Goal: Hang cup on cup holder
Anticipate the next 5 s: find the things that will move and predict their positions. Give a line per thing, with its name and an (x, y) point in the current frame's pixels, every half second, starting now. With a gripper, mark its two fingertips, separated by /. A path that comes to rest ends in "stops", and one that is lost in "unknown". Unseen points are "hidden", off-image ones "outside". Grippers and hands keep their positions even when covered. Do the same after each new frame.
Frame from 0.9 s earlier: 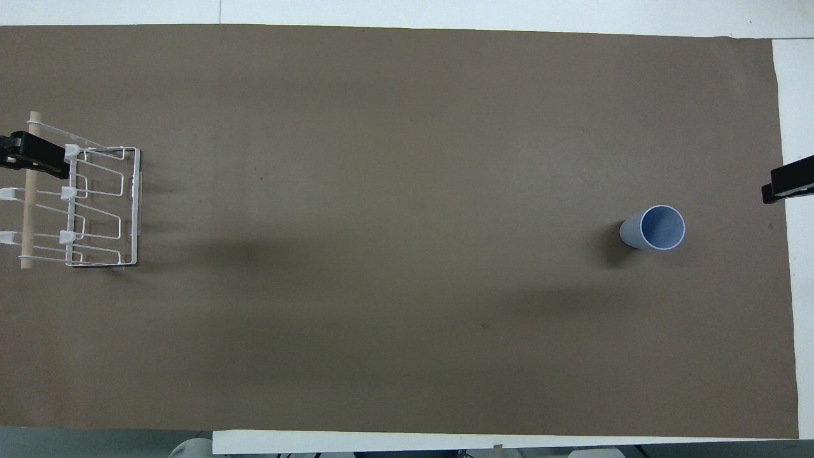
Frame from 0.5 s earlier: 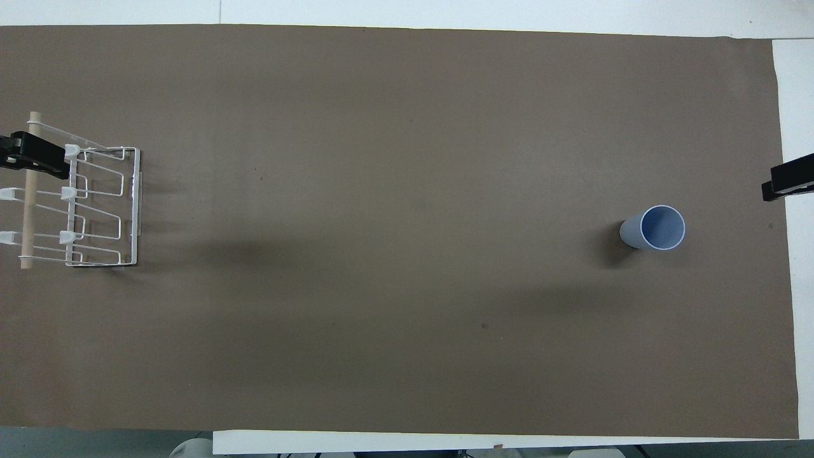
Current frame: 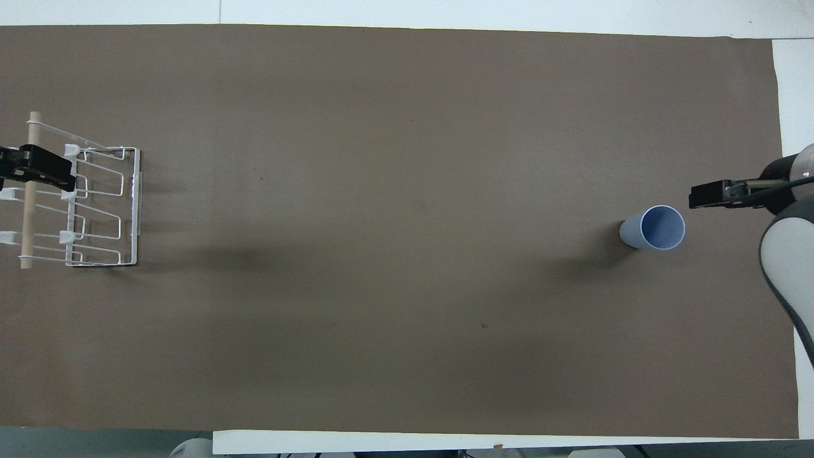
blue plastic cup: (653, 228) (653, 228) (653, 228) (651, 228) (533, 208) (370, 217) (308, 234) (308, 234) (308, 234) (308, 231) (253, 225)
left gripper: (76, 178)/(74, 190) (75, 182)/(73, 193) (76, 182)/(73, 193) (76, 182)/(74, 193) (92, 179)/(48, 201) (167, 175)/(115, 222) (225, 163)/(207, 233) (285, 189)/(274, 258) (315, 205)/(308, 264) (315, 204)/(308, 262) (261, 200)/(248, 252)
right gripper: (689, 196)/(691, 207) (670, 221)/(671, 232) (662, 225)/(665, 234) (659, 223)/(664, 233) (545, 206)/(552, 214) (383, 220)/(390, 228) (321, 240)/(327, 248) (320, 240)/(327, 248) (320, 240)/(327, 248) (321, 236)/(328, 245) (406, 190)/(409, 202)

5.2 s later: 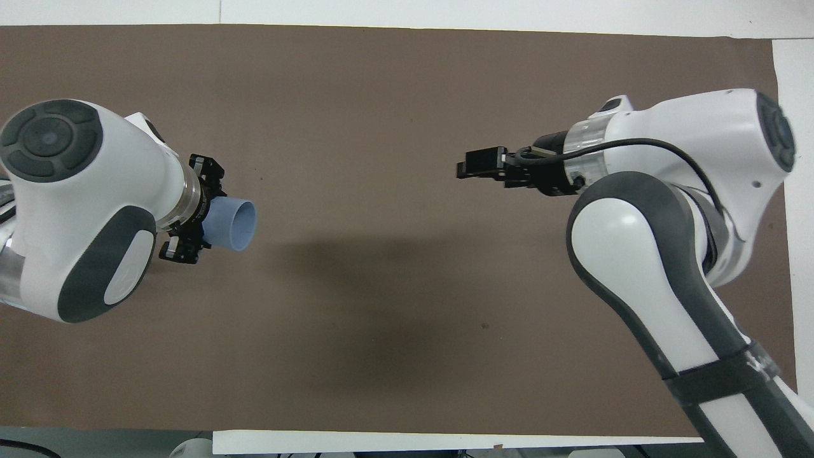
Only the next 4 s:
blue plastic cup: (220, 221) hidden (55, 135) (36, 130) (66, 139) (95, 158) hidden (97, 159) (97, 159)
left gripper: (229, 197)/(212, 247) (95, 145)/(87, 189) (69, 116)/(46, 163) (46, 110)/(25, 158) (66, 112)/(44, 159) (68, 116)/(44, 166) (73, 149)/(62, 185) (89, 176)/(73, 192) (84, 195)/(83, 206)
right gripper: (457, 164)/(458, 177) (647, 172)/(649, 184) (728, 190)/(730, 204) (735, 192)/(737, 207) (737, 196)/(740, 211) (748, 201)/(750, 216) stops

